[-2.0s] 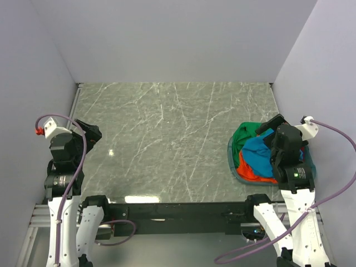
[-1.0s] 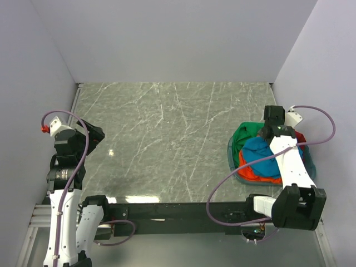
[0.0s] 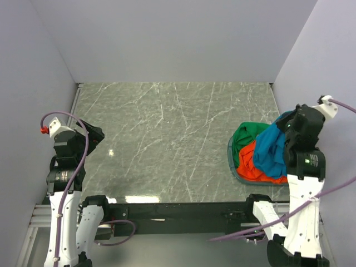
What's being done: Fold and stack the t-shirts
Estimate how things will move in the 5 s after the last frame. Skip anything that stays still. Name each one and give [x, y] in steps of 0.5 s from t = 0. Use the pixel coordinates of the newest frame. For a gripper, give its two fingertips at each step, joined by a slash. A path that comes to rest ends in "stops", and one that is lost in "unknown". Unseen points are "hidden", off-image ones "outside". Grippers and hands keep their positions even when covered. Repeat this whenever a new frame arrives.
blue t-shirt: [275, 147] [252, 124] [176, 110] [157, 139] [173, 150] [173, 151] [173, 151] [173, 151] [177, 148] [181, 147] [194, 149]
robot's left gripper: [85, 143]/[100, 128] [86, 143]/[100, 129] [86, 144]/[101, 129] [85, 146]/[100, 131] [96, 155]/[108, 140] [92, 156]/[105, 140] [92, 157]/[105, 141] [91, 157]/[104, 141] [92, 157]/[105, 141] [114, 153]/[127, 140] [131, 153]/[144, 143]
robot's right gripper: [286, 114]/[286, 114] [263, 87]/[263, 87] [181, 76]/[181, 76] [183, 108]/[188, 109] [180, 129]/[196, 128] [138, 175]/[152, 167] [138, 178]/[149, 172] [146, 176]/[146, 176] [160, 170]/[160, 170] [217, 149]/[217, 149] [237, 141]/[237, 141]

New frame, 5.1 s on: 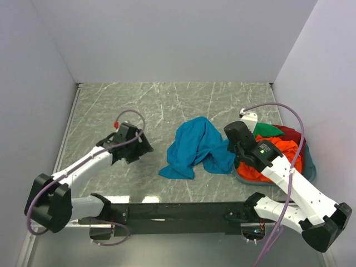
blue t-shirt: [197, 149] [197, 149] [197, 149] [198, 147] [201, 137] [190, 129] [179, 126] [169, 130] [161, 145] [154, 163] [154, 164]
robot's left gripper: [139, 157]/[152, 149] [152, 173]/[167, 170] [159, 173]/[170, 172] [168, 172]/[168, 172] [155, 124]/[155, 124] [108, 103]/[108, 103] [45, 92]/[45, 92] [35, 72]/[35, 72] [91, 89]/[102, 81] [98, 108]/[113, 98] [97, 122]/[112, 109]
robot's right gripper: [234, 142]/[234, 142] [231, 145]/[231, 145] [230, 145]/[230, 145] [231, 144]/[231, 144] [248, 116]/[248, 116] [268, 95]/[268, 95] [303, 73]/[303, 73] [304, 64]/[304, 64] [210, 71]/[213, 71] [196, 92]/[212, 89] [196, 113]/[212, 111]

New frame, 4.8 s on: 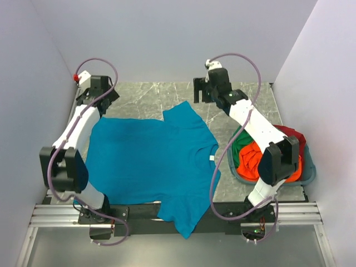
blue t-shirt: [154, 164] [154, 164] [154, 164] [154, 164] [154, 160] [155, 150] [156, 146] stops
robot's left gripper: [96, 109]/[111, 97] [100, 136]/[114, 123] [100, 145]/[113, 131] [107, 150]/[120, 138] [111, 142]/[123, 129] [114, 131]/[127, 120] [114, 129]/[127, 118] [106, 139]/[118, 126] [102, 159]/[112, 143] [83, 178]/[86, 159] [82, 178]/[85, 164]
robot's right gripper: [195, 96]/[212, 95] [192, 124]/[209, 122] [186, 135]/[201, 133] [181, 137]/[196, 136] [184, 128]/[198, 128] [187, 118]/[201, 120] [189, 113]/[203, 115] [187, 127]/[203, 127] [190, 145]/[206, 146] stops

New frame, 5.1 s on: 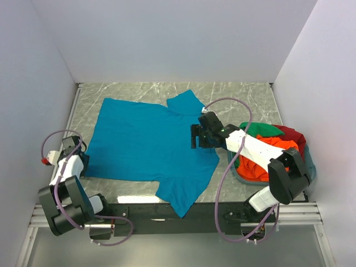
blue t-shirt: [156, 145] [156, 145] [156, 145] [156, 145] [156, 145] [156, 146] [156, 145] [156, 141] [155, 137] [155, 134] [155, 133]
robot's left gripper: [81, 175]/[84, 164] [84, 170]/[84, 170] [84, 169]/[84, 169] [84, 169]/[84, 169] [84, 169]/[84, 169] [85, 171]/[85, 171] [88, 168]/[88, 168] [90, 156]/[90, 156] [89, 148]/[89, 148] [89, 141]/[89, 141] [91, 138]/[91, 138]
robot's right gripper: [192, 145]/[208, 145] [191, 147]/[207, 146] [172, 182]/[185, 172] [175, 212]/[183, 201] [178, 211]/[181, 206] [180, 210]/[180, 210] [182, 186]/[182, 186] [185, 160]/[185, 160] [188, 148]/[188, 148] [193, 140]/[193, 140] [194, 137]/[194, 137]

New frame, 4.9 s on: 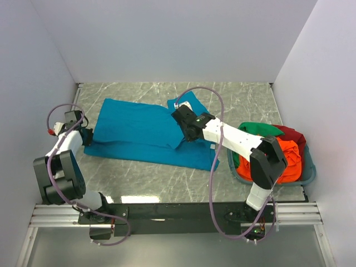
blue t-shirt: [155, 133] [155, 133] [155, 133] [155, 133] [155, 133] [155, 133] [155, 133] [155, 136] [154, 141] [153, 148] [152, 153]
robot's left gripper: [91, 139]/[91, 139] [90, 138]/[93, 132] [85, 135]/[92, 118] [96, 138]/[105, 122] [98, 142]/[107, 126] [98, 142]/[108, 126] [104, 139]/[114, 124] [106, 147]/[117, 132] [104, 156]/[114, 141] [100, 171]/[109, 154] [99, 179]/[105, 160]
robot's right gripper: [193, 136]/[193, 136] [194, 134]/[194, 134] [191, 132]/[202, 129] [189, 143]/[204, 140] [178, 138]/[193, 134] [173, 126]/[188, 123] [186, 146]/[203, 145] [185, 155]/[201, 155] [186, 160]/[202, 159] [186, 169]/[201, 167] [187, 175]/[204, 173]

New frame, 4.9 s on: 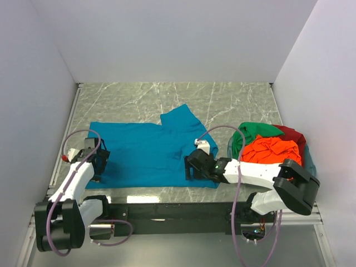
robot's left gripper: [99, 177]/[105, 158] [97, 184]/[102, 165] [91, 165]/[97, 145] [85, 143]/[93, 123] [86, 123]/[95, 107] [87, 124]/[94, 115] [91, 129]/[95, 123] [93, 127]/[93, 127] stops
robot's right gripper: [187, 174]/[203, 172] [191, 177]/[208, 175] [186, 160]/[205, 157] [188, 135]/[207, 134] [188, 120]/[207, 121] [185, 104]/[201, 106] [179, 94]/[195, 97] [175, 97]/[190, 100] [174, 102]/[188, 105] [175, 104]/[183, 106] [180, 105]/[180, 105]

